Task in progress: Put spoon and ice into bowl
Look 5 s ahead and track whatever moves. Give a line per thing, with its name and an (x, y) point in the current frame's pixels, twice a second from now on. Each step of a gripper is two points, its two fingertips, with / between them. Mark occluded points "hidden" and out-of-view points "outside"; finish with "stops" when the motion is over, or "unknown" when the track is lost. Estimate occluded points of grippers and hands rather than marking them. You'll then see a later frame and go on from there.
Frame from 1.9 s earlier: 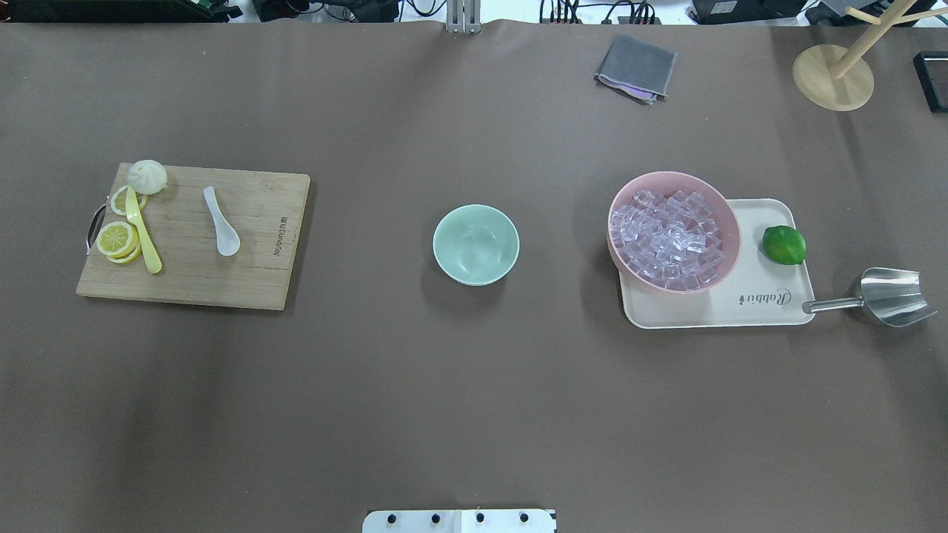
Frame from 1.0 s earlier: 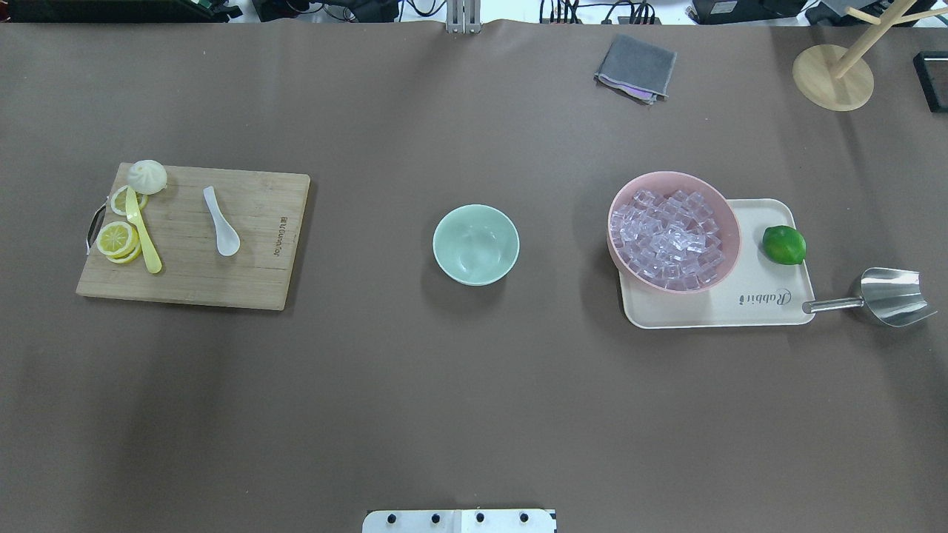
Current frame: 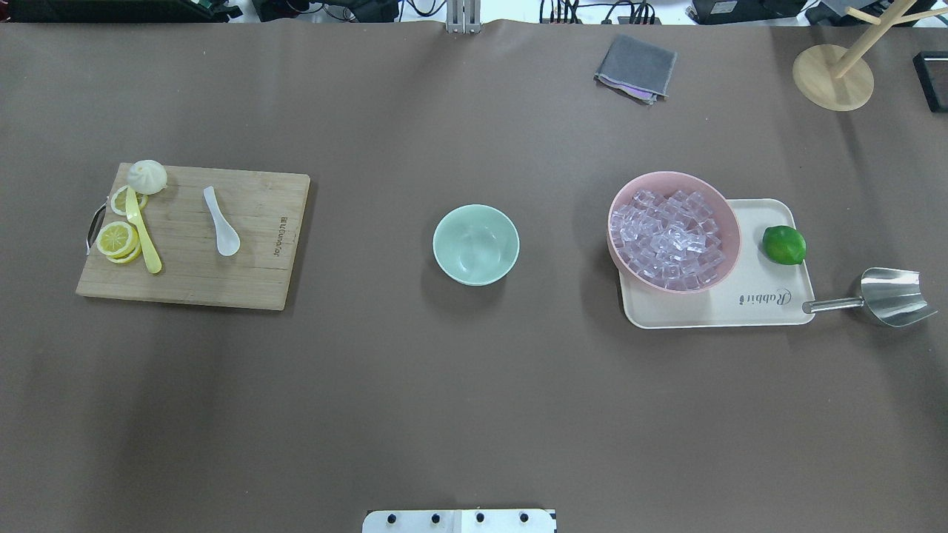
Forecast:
clear ice cube: (671, 238) (671, 238) (671, 238) (671, 238) (671, 238) (671, 238) (671, 238) (671, 231) (661, 217) (533, 215) (489, 225)
robot's left gripper: outside outside (3, 174)/(59, 174) (114, 171)/(167, 163) (158, 176)/(211, 168) (160, 179)/(213, 171) (161, 179)/(214, 172) (161, 183)/(212, 176) (184, 206)/(223, 200) (205, 220)/(238, 215) (216, 220)/(232, 218)
robot's right gripper: outside outside (836, 203)/(888, 191) (732, 220)/(786, 207) (690, 234)/(737, 223) (679, 247)/(708, 239) (669, 243)/(692, 237) (667, 235)/(681, 231) (624, 206)/(639, 203) (530, 214)/(545, 214) (486, 223)/(501, 223)

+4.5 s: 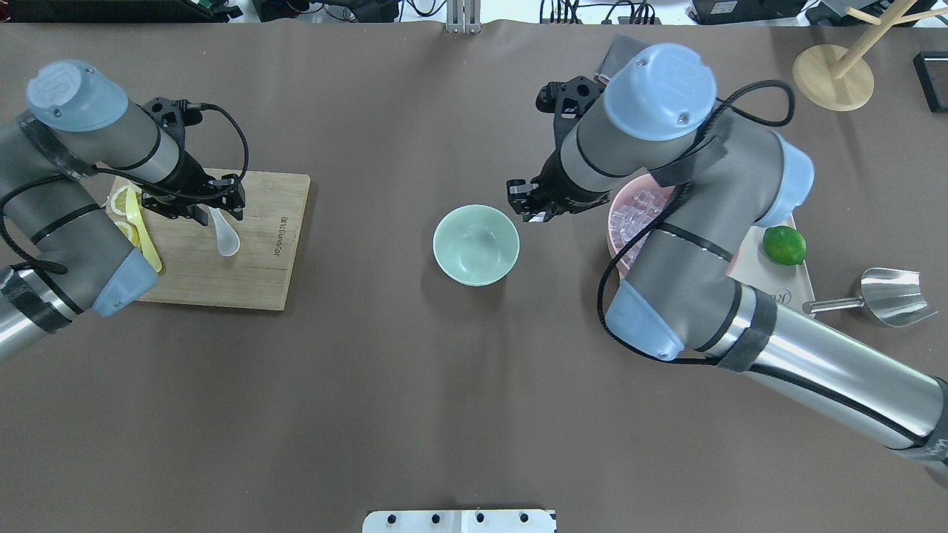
white ceramic spoon: (222, 224) (225, 224) (244, 216) (315, 200) (427, 214) (463, 225) (469, 228) stops
clear ice cube: (535, 215) (491, 224) (467, 254) (466, 264) (470, 262) stops
robot's left gripper: (204, 220)/(238, 215) (216, 220)/(232, 218) (230, 215)/(234, 214) (303, 184)/(306, 183) (415, 202)/(419, 201) (440, 210)/(470, 200) (307, 187)/(362, 175) (101, 148)/(161, 163) outside outside outside
robot's right gripper: (533, 214)/(548, 214) (487, 223)/(502, 223) (470, 226)/(486, 227) (476, 209)/(532, 213) (617, 184)/(671, 185) (712, 190)/(765, 187) (770, 190)/(822, 183) (878, 201)/(928, 185) outside outside outside

